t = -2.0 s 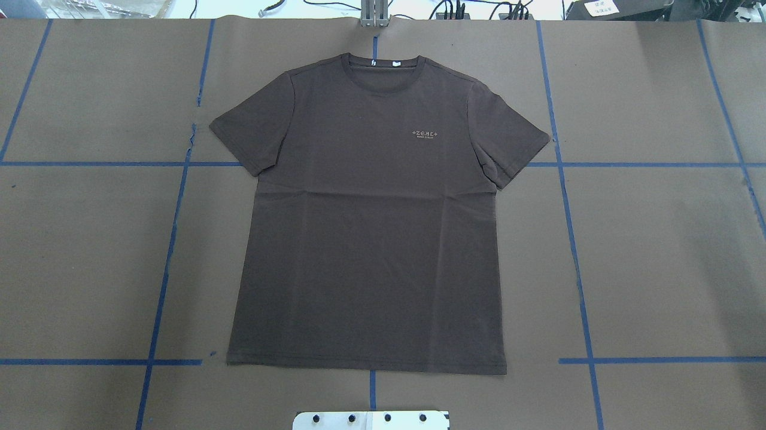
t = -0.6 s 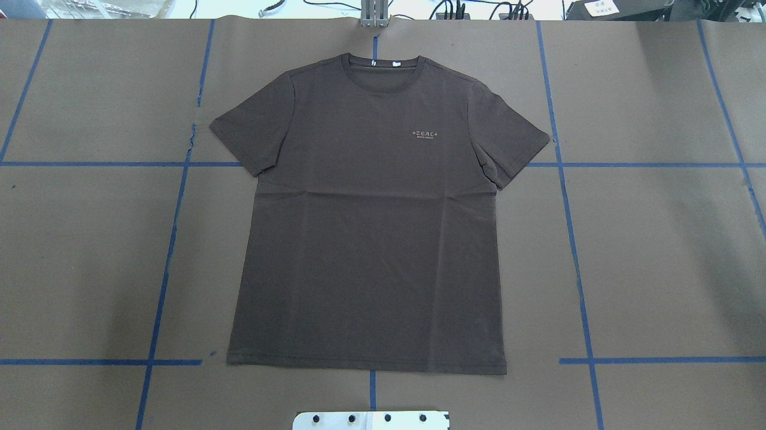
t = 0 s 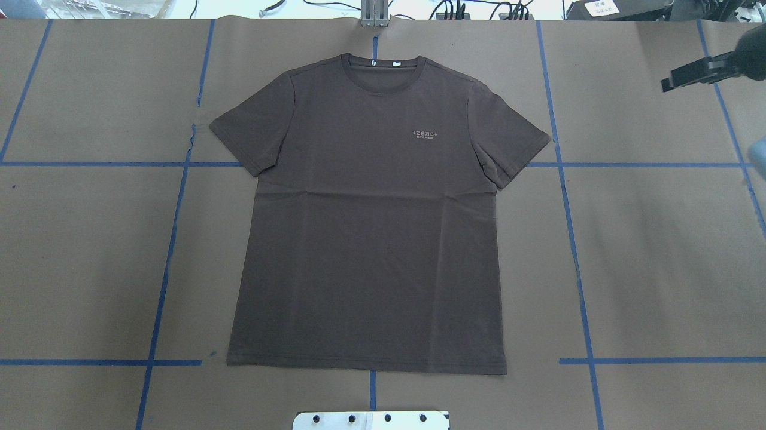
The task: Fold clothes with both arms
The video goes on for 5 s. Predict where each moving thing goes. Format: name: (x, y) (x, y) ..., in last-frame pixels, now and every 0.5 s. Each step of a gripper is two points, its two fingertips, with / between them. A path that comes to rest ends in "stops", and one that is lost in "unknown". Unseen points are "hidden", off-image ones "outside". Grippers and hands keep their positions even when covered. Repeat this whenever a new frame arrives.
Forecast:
robot's right gripper: (661, 87)/(703, 80) (537, 100)/(572, 101) (523, 120)/(553, 121) (524, 134)/(550, 134) (526, 138)/(551, 137) (528, 139)/(551, 139) (530, 131)/(531, 131) (489, 113)/(490, 113) (443, 117)/(444, 117) (433, 107)/(457, 111) (471, 81)/(515, 86)

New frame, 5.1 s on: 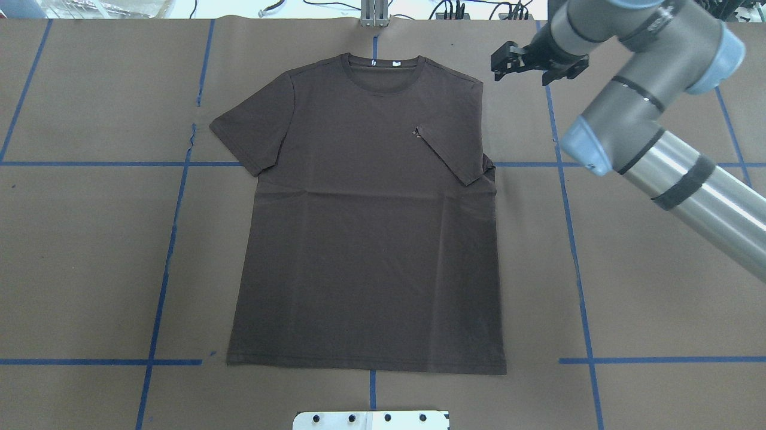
robot's left gripper: outside outside/(11, 71) (104, 79)/(134, 79) (177, 108)/(203, 106) (195, 124)/(220, 123) (203, 127)/(226, 126) (208, 126)/(229, 125) (222, 123)/(223, 123) (242, 110)/(243, 110) (284, 108)/(285, 108) (303, 114)/(303, 114)
robot's right gripper: (501, 77)/(544, 81) (642, 79)/(682, 77) (736, 97)/outside stops

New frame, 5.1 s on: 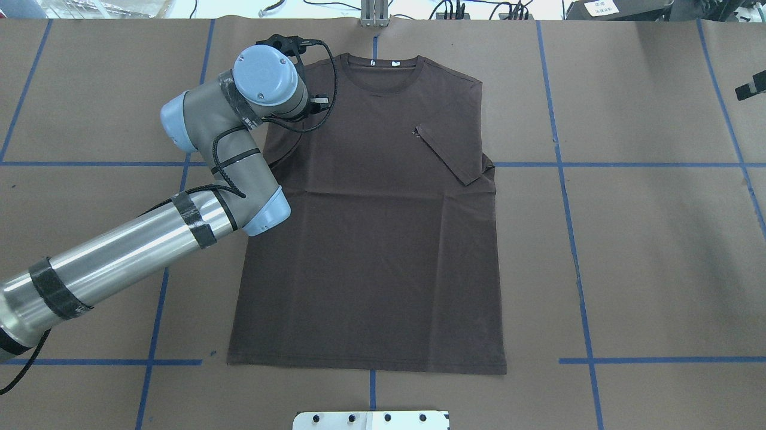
robot's left gripper: (304, 113)/(305, 113) (291, 118)/(316, 120) (273, 142)/(316, 146) (261, 211)/(305, 214) (251, 304)/(284, 302) (240, 355)/(260, 351) (230, 356)/(250, 353) (226, 357)/(247, 353) (223, 357)/(244, 354) (234, 356)/(235, 356) (239, 355)/(240, 355)
robot's right gripper: (739, 94)/outside (717, 96)/(757, 93) (619, 138)/(663, 145) (520, 230)/(566, 246) (496, 316)/(541, 334) (495, 328)/(541, 346) (495, 328)/(541, 346) (495, 327)/(541, 345) (495, 327)/(541, 344) (495, 326)/(541, 344) (495, 338)/(538, 355)

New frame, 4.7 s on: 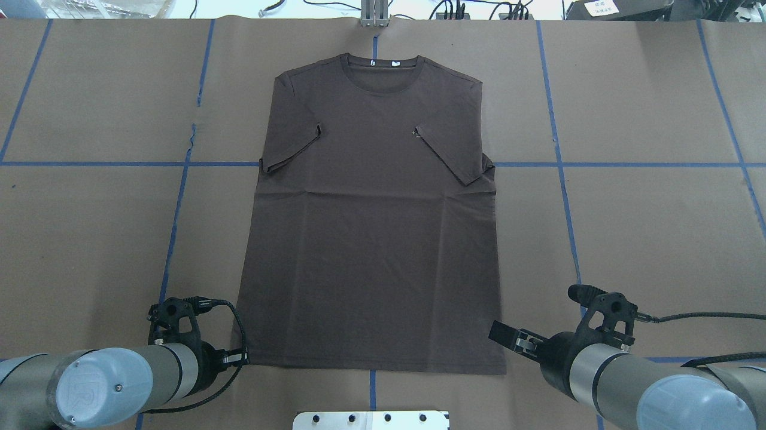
dark brown T-shirt: (373, 222) (373, 222) (373, 222) (373, 222) (373, 222) (373, 224) (368, 259) (363, 279) (361, 255) (359, 217) (360, 205)
robot's left gripper: (235, 356)/(236, 356) (241, 355)/(242, 355) (244, 357)/(245, 356) (245, 356)/(246, 356) (244, 356)/(245, 356) (245, 356)/(246, 356) (228, 382)/(229, 381) (199, 395)/(200, 395) (203, 292)/(204, 292) (210, 196)/(211, 196) (228, 154)/(229, 154)
robot's right gripper: (495, 328)/(540, 346) (494, 346)/(533, 362) (491, 357)/(522, 372) (488, 361)/(517, 374) (491, 362)/(499, 366) (493, 360)/(494, 361) (516, 370)/(517, 371) (539, 374)/(540, 375) (513, 292)/(515, 293) (499, 214)/(500, 215) (478, 164)/(479, 164)

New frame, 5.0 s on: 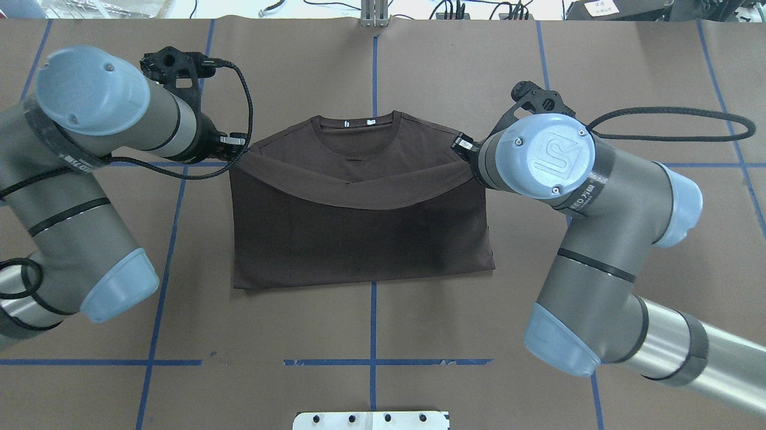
dark brown T-shirt: (360, 205) (360, 205) (360, 205) (360, 205) (360, 205) (360, 205) (360, 205) (360, 205) (360, 205) (349, 194) (318, 168)
robot's left gripper: (228, 155)/(229, 155) (239, 151)/(239, 151) (239, 155)/(240, 155) (231, 153)/(248, 155) (200, 172)/(243, 177) (223, 247)/(251, 245) (234, 272)/(258, 269) (233, 278)/(254, 276) (243, 278)/(244, 278) (215, 226)/(216, 226) (196, 118)/(196, 118)
robot's right gripper: (478, 164)/(479, 165) (468, 145)/(469, 145) (471, 146)/(472, 147) (466, 145)/(481, 153) (464, 146)/(506, 160) stops

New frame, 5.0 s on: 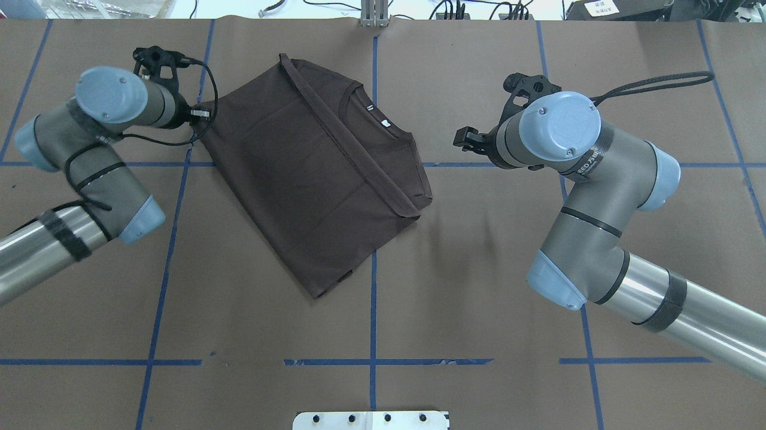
dark brown T-shirt: (318, 168) (299, 145) (294, 145) (294, 145) (294, 145) (294, 145) (294, 145) (294, 145) (299, 148) (315, 160) (360, 199)
robot's left gripper: (195, 120)/(196, 120) (200, 69)/(201, 69) (172, 62)/(201, 71) (164, 67)/(203, 80) (166, 69)/(205, 81) (167, 71)/(206, 84) (167, 72)/(206, 85) (167, 72)/(206, 85) (169, 74)/(207, 86) (177, 77)/(215, 90) (186, 81)/(224, 93)
robot's right gripper: (466, 147)/(509, 161) (462, 146)/(505, 160) (426, 136)/(467, 154) (377, 140)/(417, 156) (373, 153)/(401, 163) (376, 157)/(400, 165) (376, 161)/(397, 168) (383, 163)/(397, 167) (390, 164)/(391, 164) (401, 174)/(402, 175) (446, 247)/(447, 247)

